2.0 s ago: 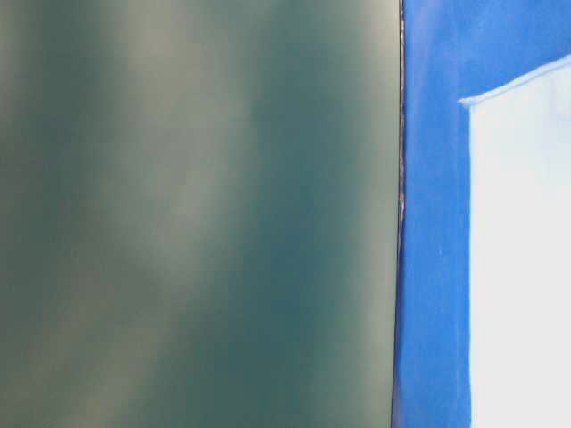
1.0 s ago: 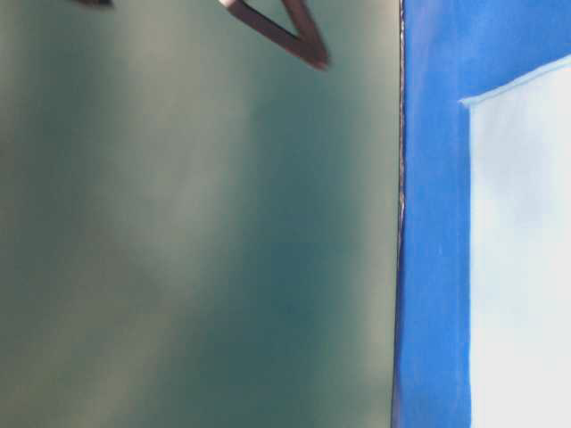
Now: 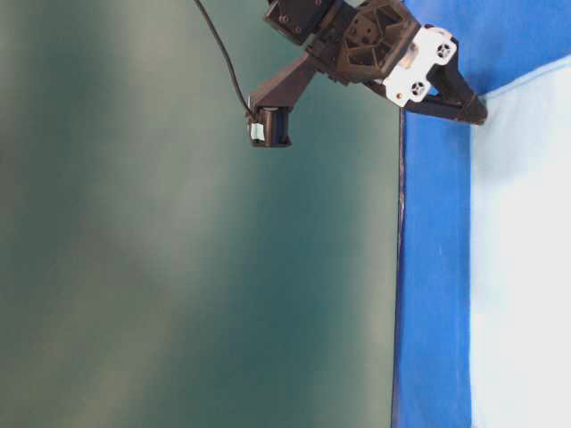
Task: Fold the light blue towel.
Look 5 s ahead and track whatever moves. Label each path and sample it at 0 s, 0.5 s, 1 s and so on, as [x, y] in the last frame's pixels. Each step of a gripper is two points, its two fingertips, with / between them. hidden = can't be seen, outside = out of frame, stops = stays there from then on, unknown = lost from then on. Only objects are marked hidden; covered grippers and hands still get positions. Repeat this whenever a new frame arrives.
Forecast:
light blue towel: [523, 254] [521, 254] [515, 256] [509, 259] [535, 246] [552, 239] [561, 237] stops
robot's left gripper: outside/[475, 426] [477, 426]/[486, 426] [433, 415]/[441, 415] [430, 420]/[438, 421] outside outside outside outside outside outside outside
robot's right gripper: [481, 133]/[449, 117] [472, 123]/[460, 118] [438, 130]/[428, 125] [435, 130]/[424, 126] [484, 105]/[470, 105] outside outside outside [550, 101]/[500, 102] outside/[520, 97] outside/[541, 94]

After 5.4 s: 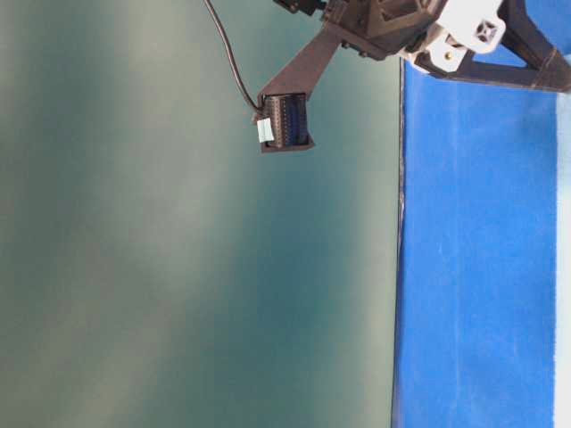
light blue towel: [564, 239] [512, 230] [435, 227] [419, 232] [400, 232] [394, 178] [416, 105] [446, 27] [508, 76] [509, 106] [509, 137]
robot's left gripper: outside outside outside outside [272, 267]/[275, 275] [283, 129]/[289, 131] outside outside [534, 90]/[548, 87] [544, 137]/[559, 137] [483, 172]/outside
robot's right gripper: outside/[556, 95] [459, 92]/[447, 91] [296, 57]/[295, 58] [280, 81]/[278, 78] [264, 152]/[261, 143] [253, 206]/[249, 196] [270, 137]/[266, 128] [304, 90]/[298, 83] [359, 186]/[352, 177] [356, 198]/[349, 189] [366, 203]/[345, 175]

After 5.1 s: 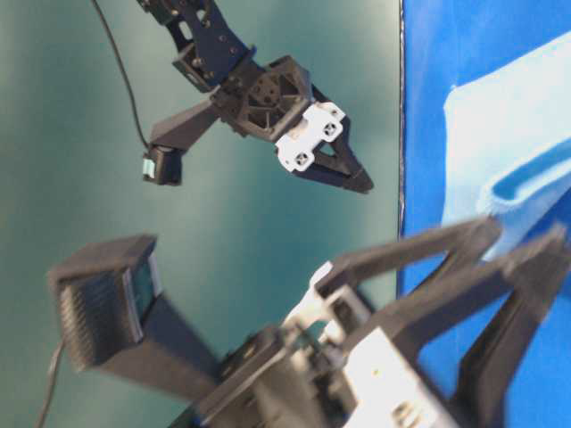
light blue towel: [509, 143] [512, 164] [512, 164] [512, 164] [512, 164] [512, 164] [512, 164] [505, 169] [488, 182] [478, 180] [496, 179]
robot's left gripper: [474, 196]/[560, 219] [322, 313]/[355, 366] [230, 415]/outside [234, 413]/outside [309, 308]/[325, 296] [393, 256]/[416, 230] [432, 236]/[451, 219] [432, 231]/[438, 227] [381, 224]/[386, 220] [361, 231]/[366, 228] [417, 261]/[425, 261]
robot's right gripper: [365, 202]/[344, 174] [303, 149]/[295, 126] [254, 28]/[264, 37] [269, 38]/[277, 45] [353, 113]/[339, 92] [438, 127]/[413, 104] [460, 132]/[439, 115] [457, 121]/[447, 113] [412, 113]/[404, 104] [368, 122]/[360, 114] [422, 102]/[408, 99]

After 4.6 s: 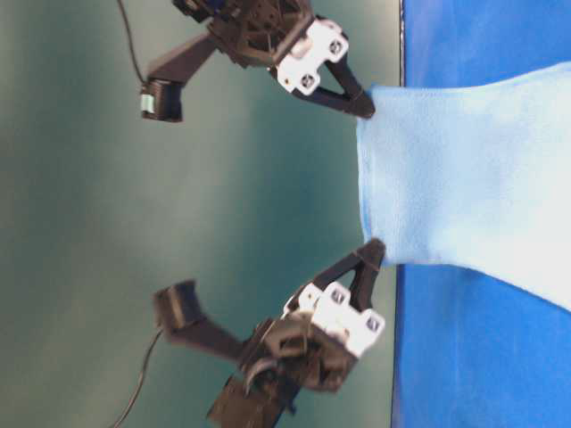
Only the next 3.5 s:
light blue towel: [476, 180] [499, 178] [520, 179] [527, 181] [532, 182] stops
robot's left gripper: [360, 235]/[365, 232] [430, 264]/[439, 265] [522, 280]/[536, 284] [521, 258]/[543, 263] [407, 269]/[469, 294] [289, 380]/outside outside outside
robot's right gripper: [368, 120]/[359, 113] [432, 97]/[418, 95] [519, 94]/[501, 93] [546, 104]/[492, 100] [486, 112]/[438, 113] outside/[288, 24] outside outside

